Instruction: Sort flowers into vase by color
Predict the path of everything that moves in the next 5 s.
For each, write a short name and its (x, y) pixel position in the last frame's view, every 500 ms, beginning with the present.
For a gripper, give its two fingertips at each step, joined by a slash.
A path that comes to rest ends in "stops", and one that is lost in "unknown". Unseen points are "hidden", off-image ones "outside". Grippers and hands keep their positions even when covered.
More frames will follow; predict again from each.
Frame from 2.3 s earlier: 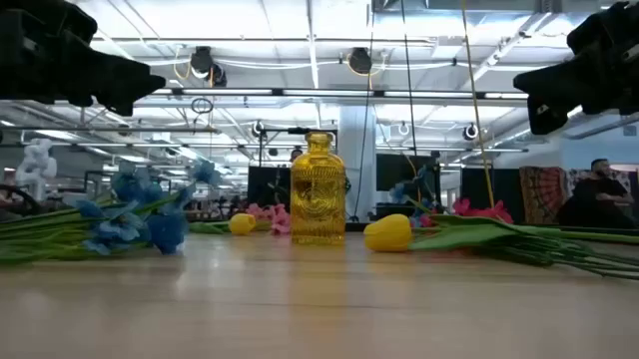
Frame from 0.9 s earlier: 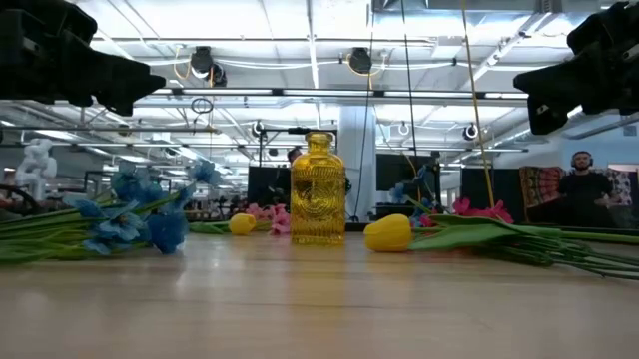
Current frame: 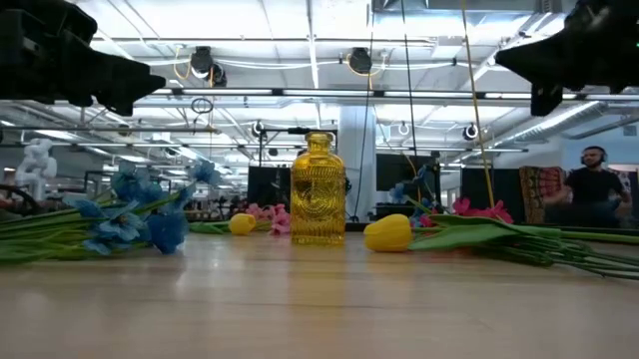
yellow tulip with green leaves: (474, 234) (474, 234) (474, 234) (474, 234) (474, 235) (473, 238) (460, 164) (466, 51) (407, 23) (345, 29) (319, 45)
robot's right gripper: (494, 60)/(494, 60) (476, 84)/(476, 84) (492, 84)/(492, 84) (547, 149)/(540, 153) (615, 234)/(593, 229) (606, 278)/(602, 277) (549, 195)/(548, 195) (470, 34)/(470, 34) outside outside (307, 19)/(307, 19)

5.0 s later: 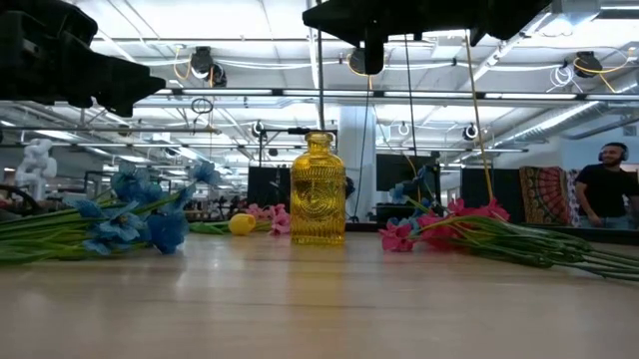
yellow tulip with green leaves: (319, 45) (317, 63) (314, 81) (308, 89) (303, 91) stops
robot's left gripper: (164, 85)/(148, 74) (164, 85)/(148, 74) (164, 84)/(148, 74) (164, 85)/(148, 74) (164, 85)/(148, 75) (164, 85)/(148, 75) (164, 82)/(149, 66) (169, 63)/(162, 36) (157, 103)/(169, 82) (68, 144)/(95, 133) outside
robot's right gripper: (307, 19)/(307, 19) (312, 42)/(312, 42) (308, 70)/(309, 72) (302, 103)/(303, 106) (314, 90)/(319, 101) (384, 62)/(388, 73) (512, 138)/(512, 138) (535, 157)/(535, 157) (523, 157)/(523, 157) stops

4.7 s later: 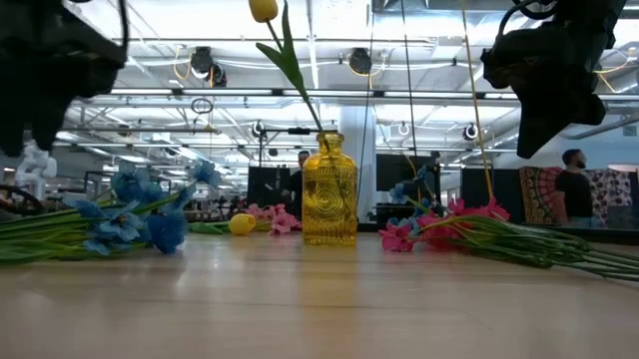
black tulip: hidden hidden hidden hidden (205, 110) (282, 66) (299, 72) (308, 84) (316, 119) (337, 118) (341, 116)
robot's left gripper: (14, 154)/(45, 149) outside outside (21, 221)/(22, 221) (213, 112)/(213, 111) (280, 56)/(280, 56) (291, 16)/(291, 16) (309, 46)/(309, 46) (321, 88)/(321, 86) (321, 90)/(320, 80) (285, 95)/(286, 84)
robot's right gripper: (522, 157)/(522, 157) (522, 156)/(522, 156) (522, 156)/(522, 156) (517, 154)/(517, 154) (507, 152)/(507, 152) (481, 142)/(481, 142) (479, 145)/(479, 145) (477, 158)/(477, 158) (470, 154)/(470, 154) (470, 151)/(470, 151) (447, 122)/(447, 122)

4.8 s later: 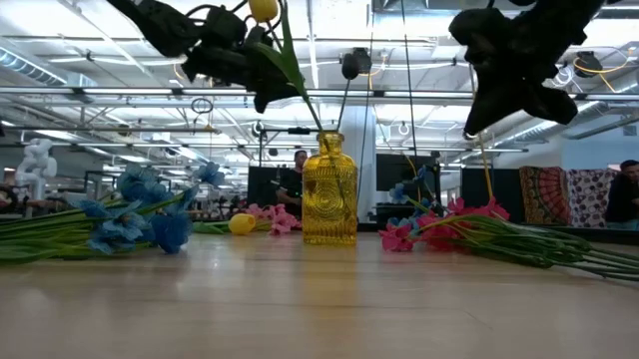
black tulip: hidden hidden hidden hidden hidden hidden hidden (411, 50) (357, 43) (335, 52) (329, 68)
robot's left gripper: (302, 92)/(302, 80) (261, 112)/(264, 102) (253, 120)/(257, 109) (248, 125)/(255, 115) (246, 128)/(254, 118) (253, 124)/(261, 113) (256, 122)/(264, 110) (253, 125)/(261, 113) (253, 125)/(260, 114) (220, 145)/(227, 138) (219, 145)/(226, 138)
robot's right gripper: (468, 133)/(468, 133) (430, 126)/(430, 126) (457, 148)/(457, 148) (485, 200)/(484, 200) (483, 223)/(476, 223) (482, 240)/(475, 239) (484, 234)/(484, 234) (415, 75)/(415, 75) (353, 11)/(353, 11) (335, 32)/(335, 32) (335, 37)/(335, 37)

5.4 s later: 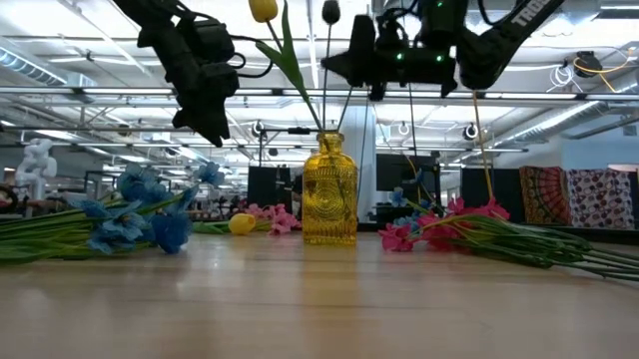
black tulip: (326, 80) (326, 106) (339, 112) (346, 111) stops
light pink flower sprig: (245, 219) (245, 219) (245, 219) (244, 219) (243, 219) (242, 219) (236, 211) (212, 174) (182, 121) (173, 106) (175, 79)
yellow tulip with green leaves: (208, 226) (208, 226) (208, 226) (208, 226) (209, 226) (209, 226) (214, 217) (222, 186) (226, 167) (230, 198) (227, 230)
robot's left gripper: (219, 145)/(226, 138) (224, 144)/(231, 137) (226, 154)/(231, 151) (182, 182)/(186, 181) (156, 203)/(160, 203) (142, 232)/(144, 235) (130, 228)/(130, 228) (138, 160)/(138, 160) (150, 116)/(150, 116) (144, 122)/(144, 122) (129, 112)/(129, 112)
robot's right gripper: (323, 63)/(323, 63) (319, 92)/(321, 94) (330, 81)/(334, 87) (353, 63)/(356, 70) (359, 59)/(362, 66) (360, 64)/(363, 70) (368, 64)/(370, 72) (395, 65)/(396, 72) (398, 66)/(398, 71) (397, 66)/(399, 73) (398, 73)/(403, 80)

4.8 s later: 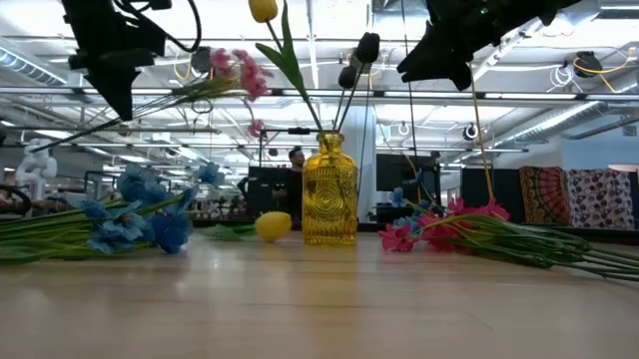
light pink flower sprig: (168, 102) (190, 35) (218, 26) (271, 27) (318, 23) (335, 13) (320, 32) (332, 51) (341, 44) (338, 53) (329, 68)
robot's left gripper: (128, 118)/(128, 118) (176, 61)/(176, 61) (220, 7)/(220, 7) (283, 15)/(283, 15) (332, 17)/(332, 17) outside (318, 41)/(318, 40) (333, 82)/(333, 82) (343, 54)/(343, 54) (340, 63)/(339, 63) (333, 87)/(333, 87)
robot's right gripper: (398, 71)/(402, 79) (410, 88)/(415, 97) (419, 68)/(421, 79) (442, 61)/(442, 63) (444, 56)/(444, 56) (444, 57)/(444, 57) (444, 57)/(444, 57) (441, 57)/(441, 57) (440, 58)/(440, 58) (440, 58)/(440, 58) (436, 53)/(436, 53)

